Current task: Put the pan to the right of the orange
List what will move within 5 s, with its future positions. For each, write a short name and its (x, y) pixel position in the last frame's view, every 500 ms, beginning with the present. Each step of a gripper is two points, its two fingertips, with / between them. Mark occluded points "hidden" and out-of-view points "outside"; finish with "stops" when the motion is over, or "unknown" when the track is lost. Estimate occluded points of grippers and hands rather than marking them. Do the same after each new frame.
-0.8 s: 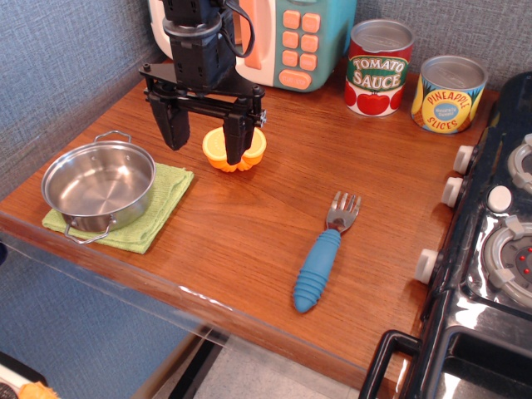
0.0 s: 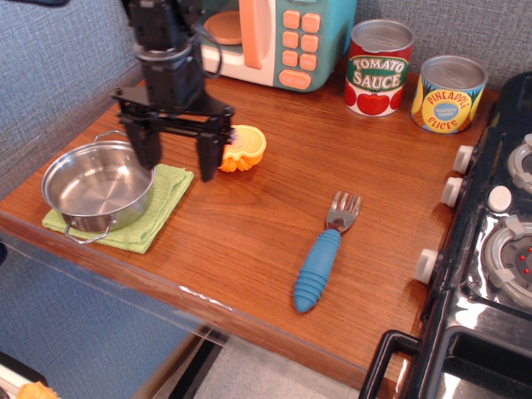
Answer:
small silver pan: (99, 186) (99, 186) (99, 186) (106, 189) (112, 191) (176, 157) (280, 138) (328, 132) (327, 145) (325, 152) (326, 152)
black robot gripper: (149, 169)/(207, 181) (139, 185)/(197, 198) (130, 202)/(187, 215) (147, 210)/(170, 219) (154, 206)/(167, 212) (220, 172)/(231, 177) (319, 158)/(329, 164) (364, 155)/(374, 161) (359, 171)/(369, 177) (341, 175)/(373, 190) (315, 148)/(372, 168)

